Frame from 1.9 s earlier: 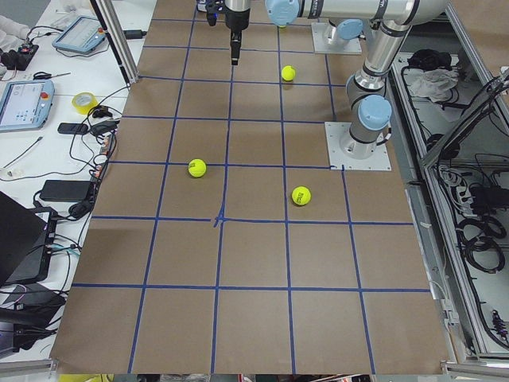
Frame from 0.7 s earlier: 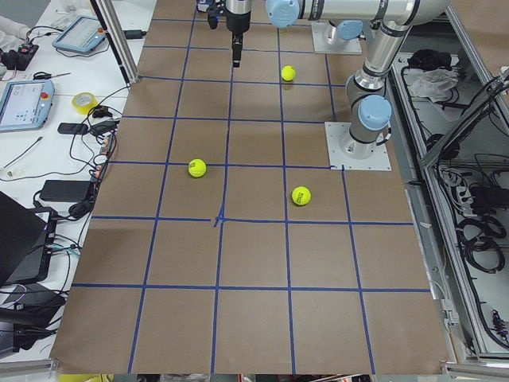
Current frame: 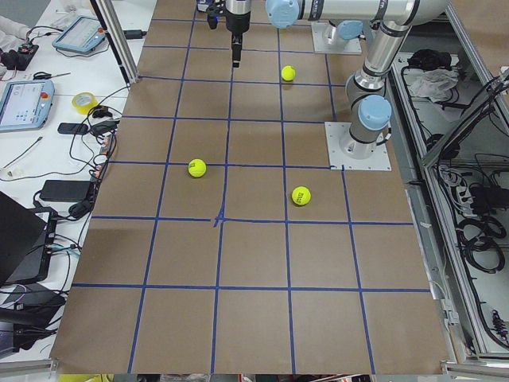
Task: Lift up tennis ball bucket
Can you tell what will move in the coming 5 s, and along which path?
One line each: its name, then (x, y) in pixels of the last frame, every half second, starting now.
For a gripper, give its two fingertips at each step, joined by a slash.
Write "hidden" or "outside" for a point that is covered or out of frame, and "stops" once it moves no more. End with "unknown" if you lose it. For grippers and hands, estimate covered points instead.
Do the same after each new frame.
white and blue tennis ball can: (216, 6) (216, 6) (216, 6) (216, 6) (216, 6) (216, 6) (216, 5) (215, 4) (214, 2) (210, 13) (206, 29)
robot's right gripper: outside outside outside outside outside (215, 7)/outside (216, 15)/(218, 6) (215, 15)/(217, 7) (213, 12)/(215, 5) (207, 17)/(206, 10) (207, 39)/(203, 31)

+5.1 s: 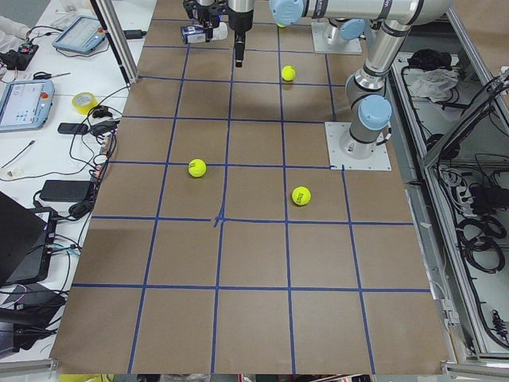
white and blue tennis ball can: (204, 33) (204, 51) (204, 69) (205, 85) (205, 96) (206, 98) (208, 96) (209, 94) stops
robot's left gripper: (239, 68)/(238, 52) (237, 72)/(236, 55) (235, 80)/(235, 63) (237, 82)/(236, 64) (236, 82)/(236, 64) (237, 82)/(236, 64) (237, 83)/(237, 65) (232, 88)/(232, 68) (218, 94)/(218, 73) (211, 101)/(211, 80) (209, 108)/(208, 88)
robot's right gripper: (207, 45)/(203, 37) (208, 68)/(199, 60) (212, 80)/(201, 72) (212, 91)/(199, 86) (211, 98)/(197, 95) (213, 97)/(195, 94) (212, 76)/(193, 72) (211, 19)/(191, 12) outside outside outside

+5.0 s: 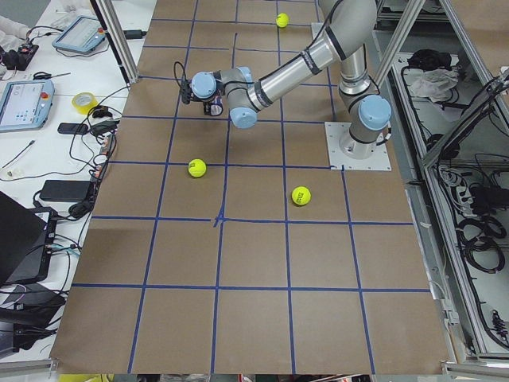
white and blue tennis ball can: (211, 93) (211, 93) (212, 93) (212, 93) (211, 92) (203, 83) (198, 78) (199, 79) (198, 82) stops
robot's left gripper: (209, 108)/(208, 87) (211, 112)/(209, 92) (215, 112)/(212, 93) (218, 110)/(215, 91) (217, 105)/(215, 94) (204, 91)/(203, 89) (193, 73)/(193, 73) (198, 68)/(198, 68) (199, 72)/(199, 72) (198, 75)/(200, 68) (198, 69)/(202, 54)

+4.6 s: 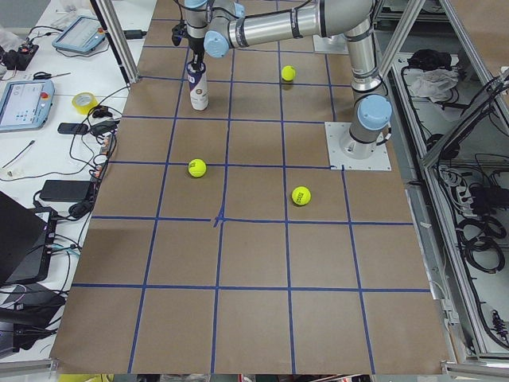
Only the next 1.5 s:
robot's left gripper: (198, 75)/(200, 67) (199, 67)/(202, 51) (205, 55)/(209, 41) (218, 55)/(221, 40)

